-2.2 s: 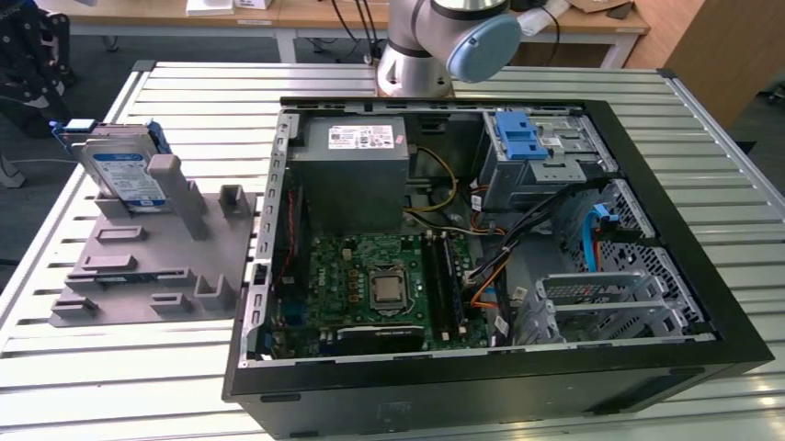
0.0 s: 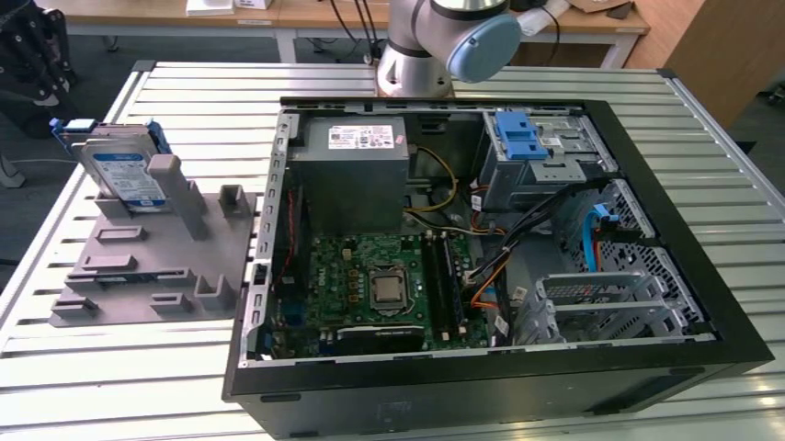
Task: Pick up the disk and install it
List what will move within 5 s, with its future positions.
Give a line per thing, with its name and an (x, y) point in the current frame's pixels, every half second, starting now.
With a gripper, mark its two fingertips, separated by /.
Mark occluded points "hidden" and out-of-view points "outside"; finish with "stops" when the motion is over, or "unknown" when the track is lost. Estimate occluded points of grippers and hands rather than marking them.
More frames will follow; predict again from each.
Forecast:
gripper: (74, 122)/(73, 122) (78, 114)/(68, 129) (80, 110)/(65, 132) (80, 110)/(65, 132) (80, 110)/(65, 132) (80, 110)/(64, 133) (81, 108)/(63, 134) (81, 108)/(63, 134) (82, 109)/(64, 136) stops

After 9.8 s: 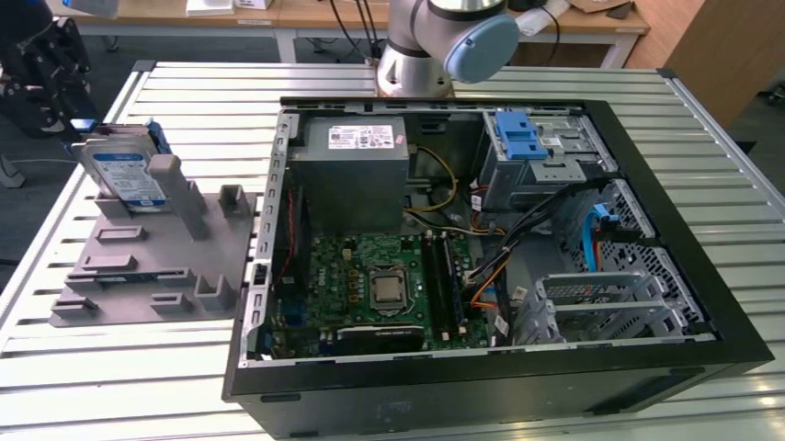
gripper: (93, 121)/(77, 147) (97, 125)/(82, 151) (99, 131)/(84, 156) (100, 132)/(85, 157) (100, 133)/(85, 158) (100, 133)/(85, 158) (101, 134)/(86, 159) (102, 136)/(87, 161) (103, 138)/(88, 164) stops

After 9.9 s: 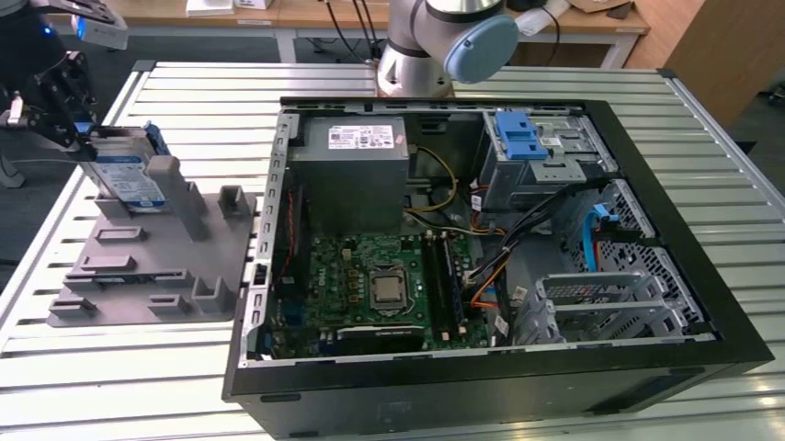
hard disk in blue caddy: (124, 167) (123, 165) (122, 164) (120, 161) (119, 157) (117, 154) (116, 152) (115, 150) (114, 149) stops
gripper: (99, 149)/(91, 164) (99, 149)/(91, 164) (97, 146)/(88, 161) (94, 141)/(85, 156) (91, 137)/(82, 152) (88, 133)/(79, 148) (87, 130)/(78, 146) (86, 130)/(77, 145) (85, 128)/(76, 144) stops

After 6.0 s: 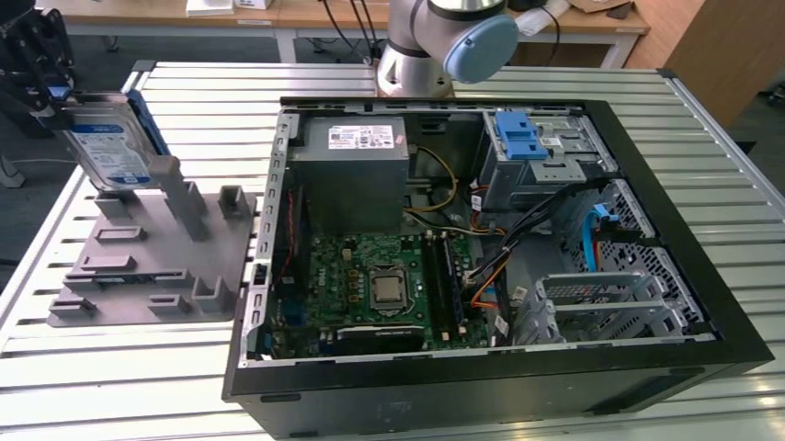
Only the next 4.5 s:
gripper: (78, 118)/(68, 133) (77, 116)/(67, 132) (77, 116)/(67, 131) (76, 115)/(66, 130) (75, 113)/(65, 129) (74, 112)/(64, 127) (73, 110)/(63, 125) (72, 109)/(62, 124) (70, 106)/(60, 121) (68, 103)/(58, 118)

